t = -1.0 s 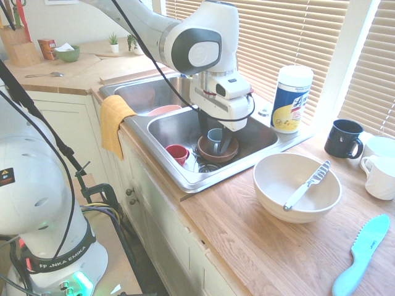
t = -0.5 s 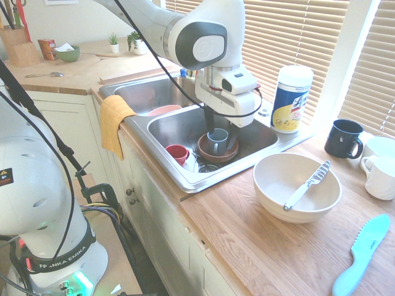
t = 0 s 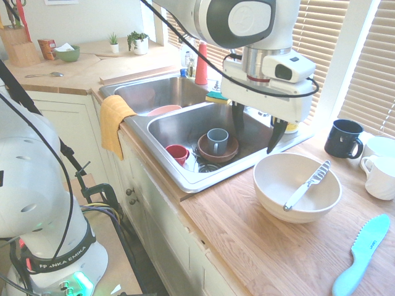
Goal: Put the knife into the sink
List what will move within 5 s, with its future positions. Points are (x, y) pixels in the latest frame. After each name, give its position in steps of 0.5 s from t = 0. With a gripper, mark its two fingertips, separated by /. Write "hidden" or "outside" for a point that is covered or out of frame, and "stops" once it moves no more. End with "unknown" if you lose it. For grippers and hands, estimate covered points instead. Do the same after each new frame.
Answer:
silver table knife: (308, 184) (308, 184) (308, 184) (307, 184) (305, 185) (303, 186) (301, 175) (294, 150) (239, 105) (222, 133) (222, 154)
robot gripper: (239, 136)/(268, 153) (260, 167)/(293, 188) (275, 185)/(308, 207) (279, 183)/(309, 203) (283, 186)/(304, 200) (287, 191)/(298, 199) (287, 180)/(294, 187) (282, 157)/(288, 163) (225, 111)/(229, 115) (211, 137)/(214, 141) (213, 158)/(216, 162)

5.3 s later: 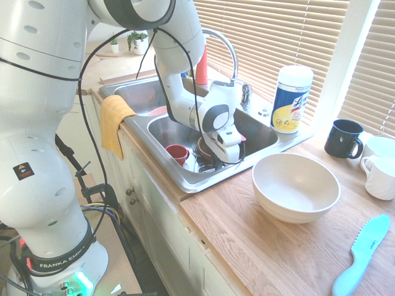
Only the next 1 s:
robot gripper: (214, 169)/(217, 173) (208, 172)/(217, 180) (202, 169)/(218, 182)

